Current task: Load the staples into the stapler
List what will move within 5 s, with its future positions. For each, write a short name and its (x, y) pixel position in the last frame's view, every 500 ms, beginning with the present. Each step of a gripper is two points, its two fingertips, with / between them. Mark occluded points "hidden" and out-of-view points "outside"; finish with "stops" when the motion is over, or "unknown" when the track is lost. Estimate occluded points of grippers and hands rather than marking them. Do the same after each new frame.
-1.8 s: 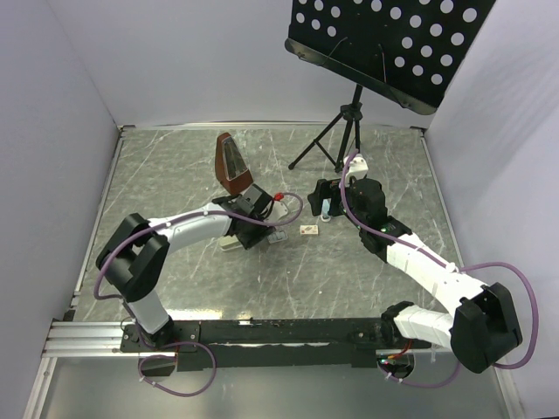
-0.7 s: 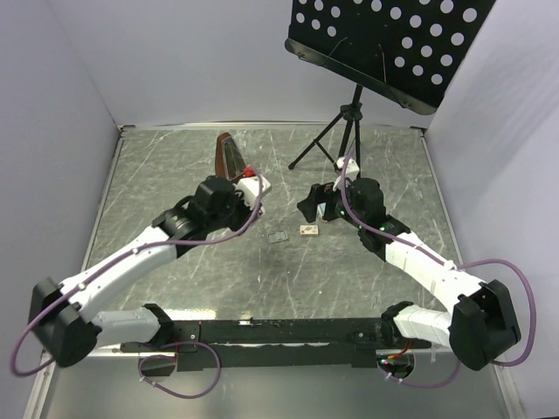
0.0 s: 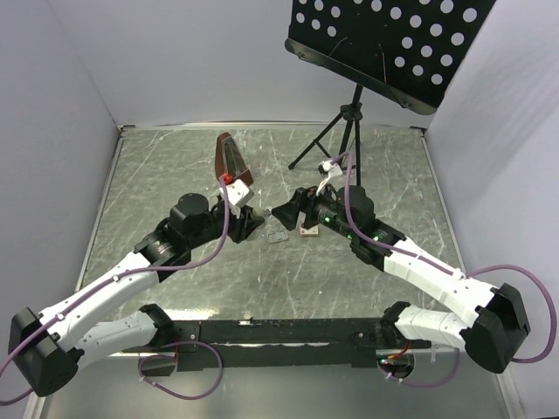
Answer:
beige and white stapler: (252, 216) (254, 216) (254, 216) (254, 216) (255, 216) (265, 212) (280, 206) (284, 209) (280, 218) (272, 228) (270, 230)
robot's left gripper: (257, 212)/(263, 219) (256, 210)/(262, 217) (256, 210)/(262, 217) (256, 210)/(262, 217) (255, 210)/(261, 217) (242, 207)/(249, 214) (237, 222)/(237, 222) (232, 216)/(250, 226) (229, 194)/(253, 203) (256, 205)/(268, 213) (265, 224)/(273, 232)
robot's right gripper: (272, 210)/(292, 203) (272, 205)/(286, 201) (270, 206)/(282, 202) (267, 209)/(277, 206) (264, 210)/(267, 209) (289, 194)/(289, 194) (315, 189)/(315, 189) (314, 197)/(314, 197) (307, 205)/(308, 205) (298, 213)/(299, 213) (297, 214)/(297, 214)

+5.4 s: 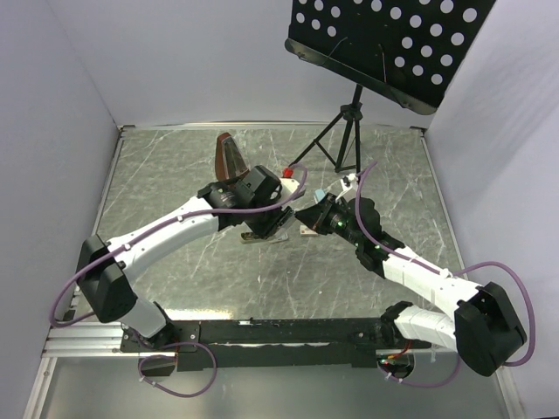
beige and white stapler: (269, 230) (269, 230) (254, 238) (249, 256) (257, 267) (255, 270) stops
robot's left gripper: (268, 226)/(274, 233) (272, 231)/(272, 231) (255, 240)/(255, 240) (249, 263)/(249, 263) (248, 268)/(249, 275) (247, 255)/(251, 276) (251, 231)/(261, 258) (179, 186)/(214, 192) (151, 206)/(185, 202) (138, 203)/(171, 195) (141, 202)/(174, 196)
robot's right gripper: (296, 213)/(296, 214) (295, 214)/(296, 214) (301, 211)/(319, 215) (330, 215)/(354, 224) (329, 219)/(353, 227) (329, 220)/(354, 226) (326, 220)/(353, 218) (292, 237)/(308, 214) (263, 264)/(265, 242) (253, 276)/(252, 262) (248, 276)/(247, 267)

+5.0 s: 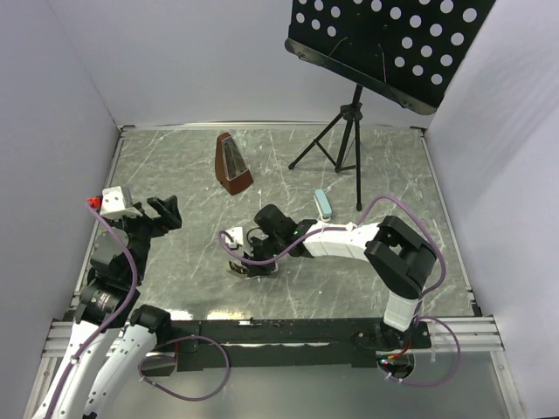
beige and white stapler: (252, 270) (250, 269) (251, 246) (245, 242) stops
robot's right gripper: (248, 276)/(247, 268) (246, 270)/(246, 268) (246, 243)/(247, 241) (240, 237)/(242, 236) (239, 238)/(241, 237) (229, 235)/(249, 222) (260, 218)/(287, 208) (271, 230)/(285, 224) (273, 235)/(282, 231) stops

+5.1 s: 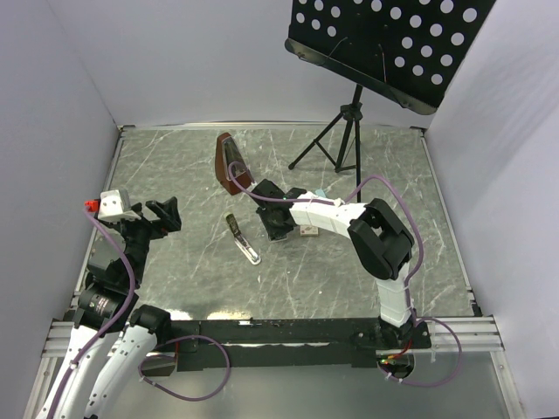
robot's right gripper: (275, 237)/(281, 234) (274, 236)/(279, 234) (274, 236)/(279, 234) (274, 237)/(279, 235) (276, 236)/(279, 235) (274, 230)/(276, 229) (252, 242)/(255, 241) (249, 246)/(251, 244) stops

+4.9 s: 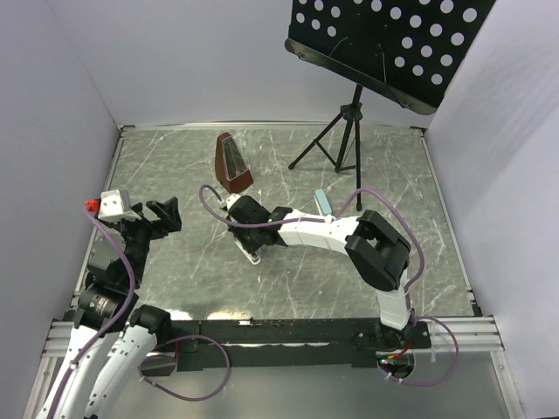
robot's right gripper: (245, 247)/(247, 245) (246, 247)/(248, 245) (247, 246)/(249, 244) (247, 245)/(249, 244) (246, 247)/(249, 245) (246, 247)/(250, 244) (247, 249)/(253, 245) (246, 243)/(253, 238) (244, 241)/(253, 234) (246, 244)/(255, 237) (248, 246)/(256, 239)

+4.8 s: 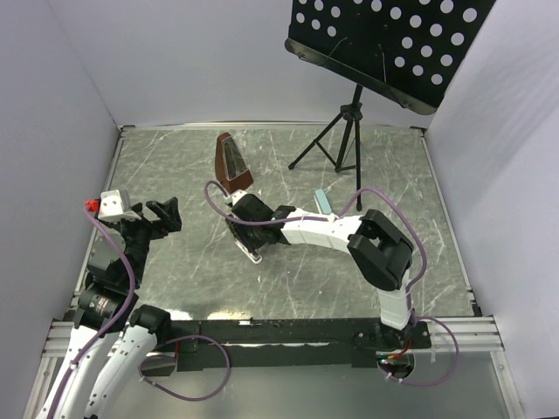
robot's left gripper: (142, 203)/(174, 197) (142, 203)/(174, 197) (142, 203)/(174, 197) (142, 203)/(174, 197) (142, 203)/(175, 197) (144, 203)/(177, 197) (146, 203)/(178, 197) (148, 202)/(180, 197) (152, 201)/(184, 196) (155, 200)/(187, 195) (179, 211)/(206, 205)
robot's right gripper: (247, 245)/(256, 238) (249, 247)/(258, 240) (249, 245)/(258, 238) (254, 252)/(264, 244) (253, 256)/(263, 248) (255, 258)/(264, 249) (261, 252)/(270, 244) (260, 255)/(267, 247) stops

